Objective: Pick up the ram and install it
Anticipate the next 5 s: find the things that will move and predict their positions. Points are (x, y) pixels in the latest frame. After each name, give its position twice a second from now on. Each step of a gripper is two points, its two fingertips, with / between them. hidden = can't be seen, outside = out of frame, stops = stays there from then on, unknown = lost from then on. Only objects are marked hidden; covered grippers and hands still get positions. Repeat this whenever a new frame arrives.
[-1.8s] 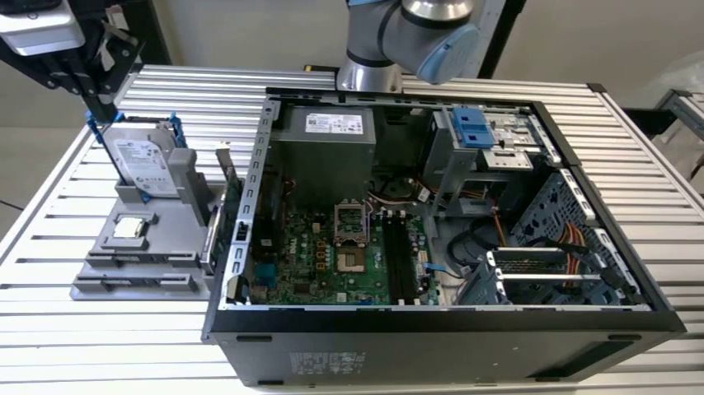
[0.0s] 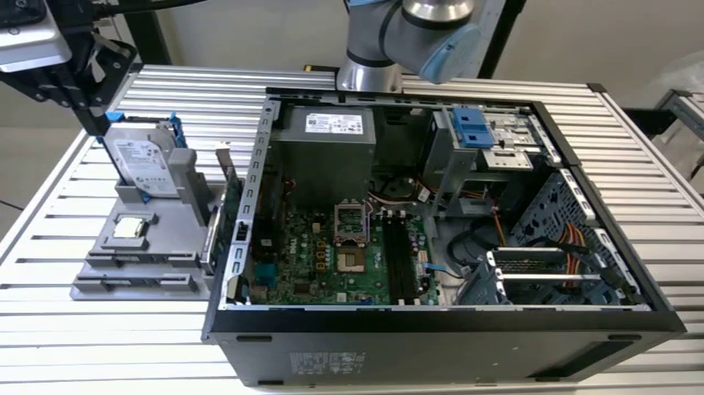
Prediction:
gripper: (100, 129)/(100, 129) (97, 133)/(97, 133) (94, 138)/(94, 138) (90, 143)/(90, 143) (85, 148)/(85, 148) (82, 153)/(82, 153) (80, 156)/(80, 156) (78, 159)/(78, 159) (75, 163)/(75, 163) (73, 167)/(73, 167) (71, 169)/(71, 169)

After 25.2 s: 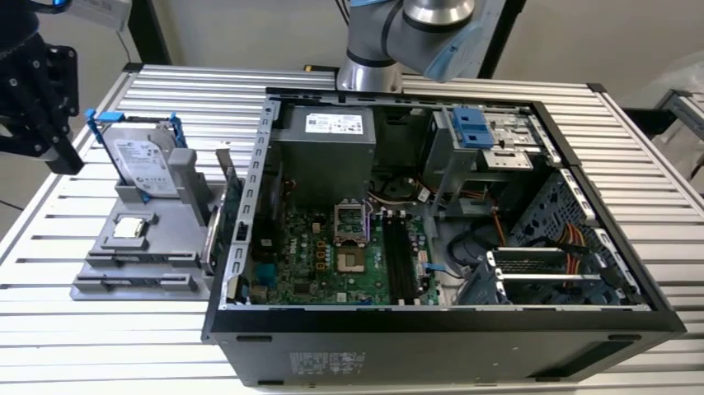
gripper: (69, 168)/(69, 168) (69, 168)/(69, 168) (69, 168)/(69, 168) (69, 169)/(69, 169) (69, 169)/(69, 169) (69, 169)/(69, 169) (69, 169)/(69, 169) (70, 165)/(67, 171) (80, 128)/(42, 194) stops

